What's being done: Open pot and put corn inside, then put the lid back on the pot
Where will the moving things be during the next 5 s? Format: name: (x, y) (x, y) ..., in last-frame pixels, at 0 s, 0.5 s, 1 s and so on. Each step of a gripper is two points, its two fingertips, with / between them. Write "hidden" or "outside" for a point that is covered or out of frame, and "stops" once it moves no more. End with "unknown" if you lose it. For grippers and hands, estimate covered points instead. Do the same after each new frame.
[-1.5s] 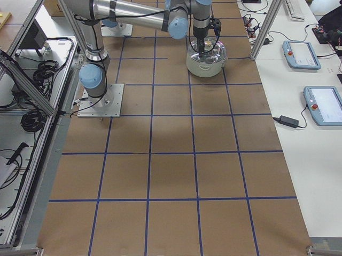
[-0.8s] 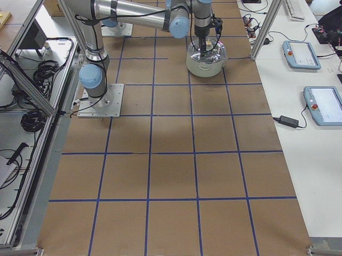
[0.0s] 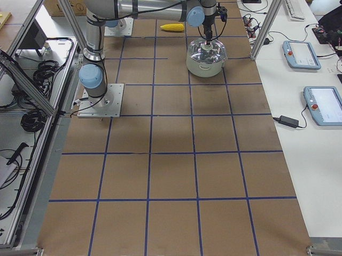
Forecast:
glass pot lid: (207, 51) (207, 51) (207, 51) (207, 51) (206, 49) (206, 48) (205, 48) (202, 52) (198, 56) (197, 59) (197, 60)
black robot gripper: (208, 45)/(208, 41) (210, 46)/(209, 42) (211, 46)/(210, 43) (212, 47)/(211, 43) (211, 45)/(210, 42) (209, 43)/(208, 41) (207, 43)/(206, 41) (204, 48)/(203, 45) (201, 52)/(201, 50) (200, 55)/(199, 52) (199, 57)/(199, 54)

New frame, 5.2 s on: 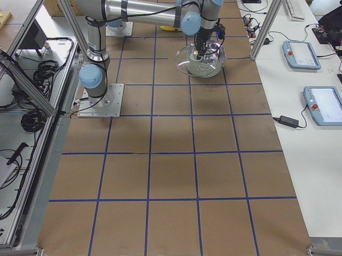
glass pot lid: (197, 61) (196, 61) (196, 62) (196, 64) (197, 67) (198, 67) (198, 65) (202, 53) (206, 45) stops
yellow corn cob: (172, 27) hidden hidden hidden hidden hidden (207, 60) stops
black robot gripper: (199, 58)/(199, 55) (199, 58)/(199, 56) (199, 59)/(198, 56) (199, 61)/(199, 58) (200, 64)/(199, 62) (200, 64)/(200, 62) (200, 62)/(200, 60) (205, 50)/(204, 48) (209, 41)/(208, 39) (212, 42)/(211, 40) (211, 44)/(210, 42)

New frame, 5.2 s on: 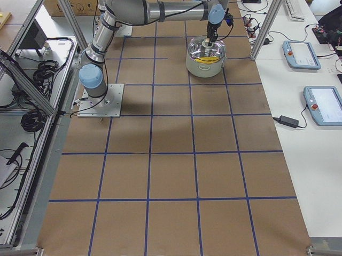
black robot gripper: (211, 44)/(210, 42) (210, 45)/(210, 43) (210, 45)/(210, 43) (210, 46)/(209, 44) (211, 47)/(210, 44) (212, 48)/(211, 44) (208, 53)/(207, 49) (202, 59)/(202, 54) (204, 58)/(203, 53) stops

